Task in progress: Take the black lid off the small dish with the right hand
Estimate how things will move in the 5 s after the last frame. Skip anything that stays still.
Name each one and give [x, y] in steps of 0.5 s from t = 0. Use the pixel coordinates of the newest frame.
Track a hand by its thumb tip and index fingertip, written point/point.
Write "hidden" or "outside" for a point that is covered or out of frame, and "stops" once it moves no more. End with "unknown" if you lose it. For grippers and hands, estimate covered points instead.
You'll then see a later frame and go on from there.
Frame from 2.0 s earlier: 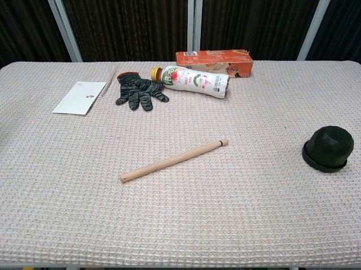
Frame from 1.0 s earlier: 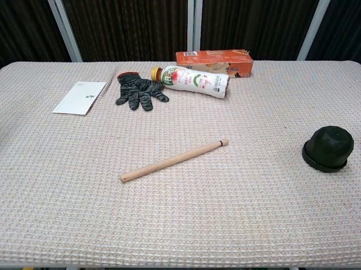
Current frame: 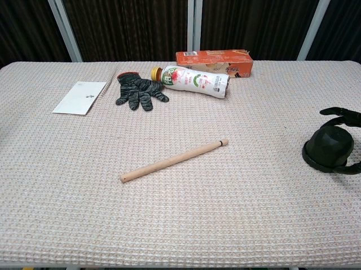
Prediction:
black dome-shaped lid: [329, 147] [329, 147] [329, 147] [329, 145] [332, 136] [341, 117] [352, 100] [341, 108] [333, 78] [332, 46] [319, 71]
small black round dish: [324, 156] [324, 156] [324, 156] [324, 154] [327, 145] [335, 126] [346, 109] [335, 118] [327, 89] [327, 58] [313, 82]
black and silver robot hand: [333, 169]/[320, 112] [330, 169]/[318, 114] [328, 170]/[317, 116] [326, 169]/[316, 116] [330, 160]/[319, 112] [338, 141]/[328, 101] [350, 124]/[341, 84] [338, 132]/[330, 92] [331, 106]/[322, 59] [329, 78]/[323, 26] [316, 100]/[311, 51]

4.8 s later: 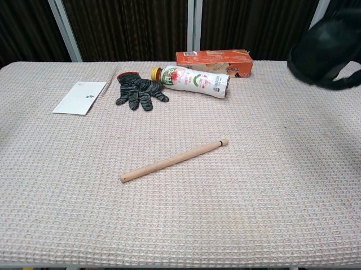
black dome-shaped lid: [322, 50] [316, 101] [302, 103] [278, 102] [276, 98] [265, 98] [281, 90] [251, 88] [225, 96] [260, 104] [294, 120]
small black round dish: [315, 63] [311, 111] [300, 113] [276, 111] [274, 108] [263, 109] [276, 102] [248, 100] [223, 108] [256, 116] [290, 129]
black and silver robot hand: [318, 83]/[313, 30] [315, 126]/[307, 82] [303, 126]/[293, 85] [278, 125]/[269, 83] [276, 121]/[268, 79] [266, 123]/[257, 79] [279, 116]/[271, 71] [251, 115]/[243, 68] [227, 122]/[217, 74] [260, 129]/[251, 84] [294, 143]/[284, 102]

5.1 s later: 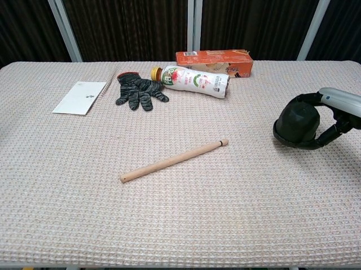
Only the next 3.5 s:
black dome-shaped lid: [298, 123] [300, 133] [303, 136] [303, 135] [305, 130] [322, 104] [353, 118] [343, 130]
small black round dish: [294, 132] [297, 142] stops
black and silver robot hand: [298, 145]/[288, 105] [300, 155]/[285, 114] [310, 155]/[291, 98] [308, 150]/[293, 93] [309, 140]/[298, 84] [326, 115]/[321, 54] outside outside

